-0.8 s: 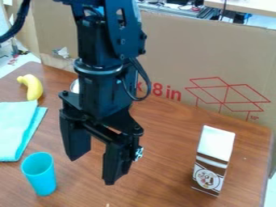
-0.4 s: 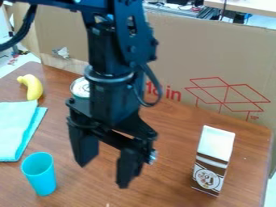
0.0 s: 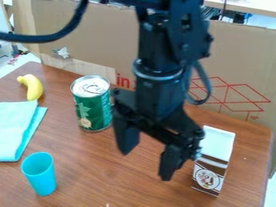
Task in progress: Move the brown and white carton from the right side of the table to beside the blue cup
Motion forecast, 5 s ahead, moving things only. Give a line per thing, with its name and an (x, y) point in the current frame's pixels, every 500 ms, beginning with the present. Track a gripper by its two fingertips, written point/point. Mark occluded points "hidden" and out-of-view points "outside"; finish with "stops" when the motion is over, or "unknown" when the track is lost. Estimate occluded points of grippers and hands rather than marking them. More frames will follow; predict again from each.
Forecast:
brown and white carton: (213, 160) (213, 160) (213, 160) (213, 161) (215, 161) (215, 162) (216, 159) (192, 189) (154, 204) (102, 199) (72, 202)
black robot gripper: (125, 154)/(165, 180) (162, 127)/(201, 147) (181, 132)/(222, 148) (192, 137)/(234, 150) (198, 140)/(239, 152) (201, 145)/(241, 157) (201, 142)/(237, 156) (171, 183)/(213, 188) (133, 200)/(176, 205) (86, 187)/(123, 205) (54, 191)/(89, 205)

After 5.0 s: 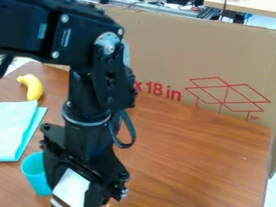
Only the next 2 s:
brown and white carton: (72, 202) (78, 199) (94, 194) (92, 193) (90, 193)
black robot gripper: (54, 191)/(89, 205) (60, 186)/(89, 205) (76, 179)/(104, 203) (63, 150)/(91, 171) (49, 120)/(77, 140)

